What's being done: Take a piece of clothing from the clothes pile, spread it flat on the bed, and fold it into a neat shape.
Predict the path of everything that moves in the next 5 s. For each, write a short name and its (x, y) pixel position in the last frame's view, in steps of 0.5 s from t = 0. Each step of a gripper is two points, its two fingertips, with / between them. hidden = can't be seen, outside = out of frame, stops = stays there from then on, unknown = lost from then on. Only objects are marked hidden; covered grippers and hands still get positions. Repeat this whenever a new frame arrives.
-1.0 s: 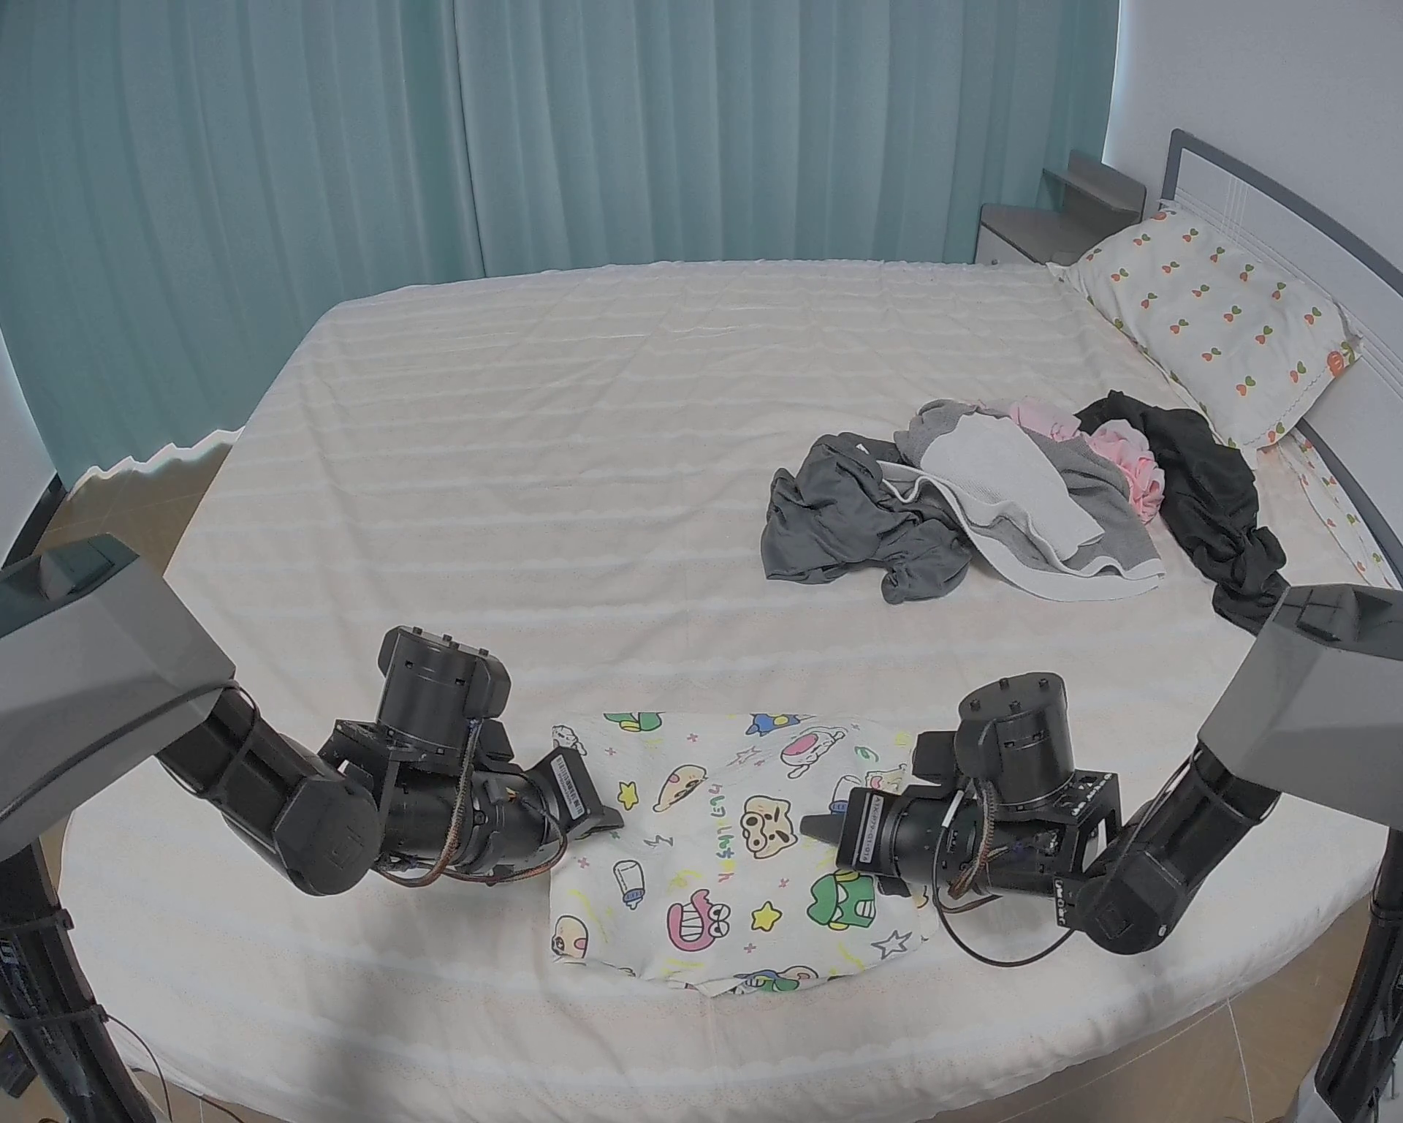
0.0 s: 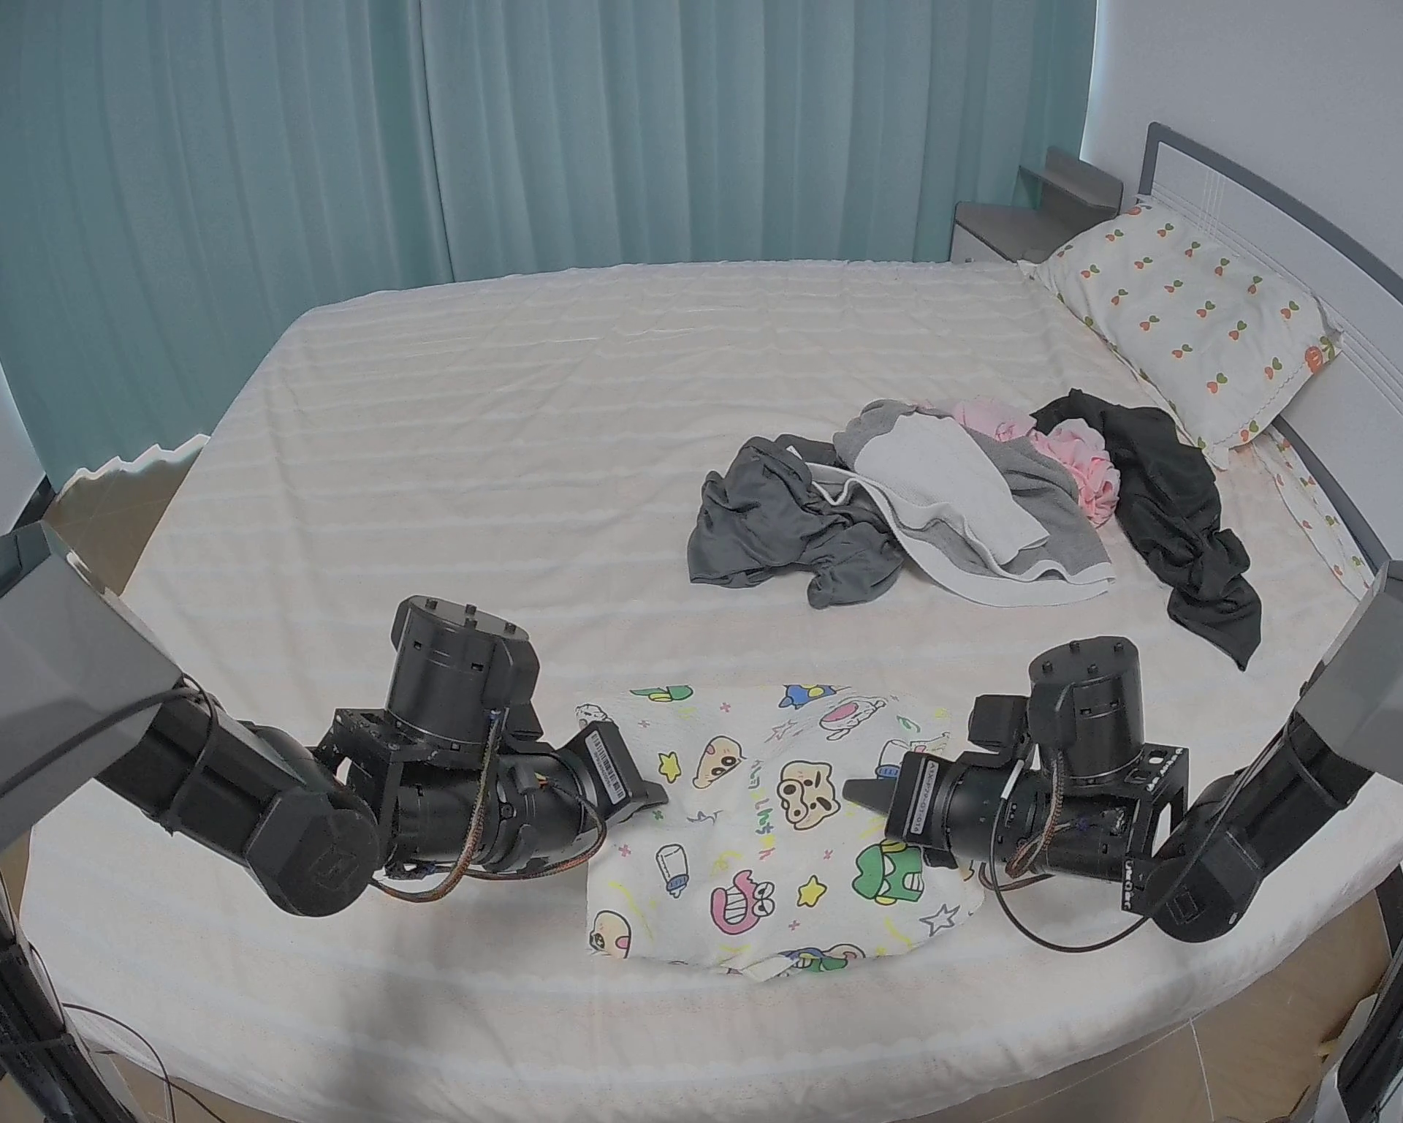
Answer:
folded cartoon-print garment: (783, 827) (786, 841) (788, 856) (791, 871) (773, 888) stops
robot's left gripper: (653, 800)/(660, 795) (673, 805)/(680, 800) (674, 817)/(681, 812) (652, 844)/(659, 840) (624, 872)/(651, 857) (518, 897)/(612, 847) (367, 780)/(461, 717) (57, 746)/(112, 676) outside (6, 900)/(91, 927) (48, 923)/(144, 970)
robot's right gripper: (848, 788)/(854, 790) (867, 786)/(873, 787) (870, 792)/(875, 794) (856, 844)/(862, 846) (827, 867)/(866, 873) (883, 827)/(967, 847) (1055, 729)/(1138, 740) (1276, 770)/(1347, 764) (1371, 874)/outside (1331, 933)/(1401, 879) (1311, 954)/(1387, 899)

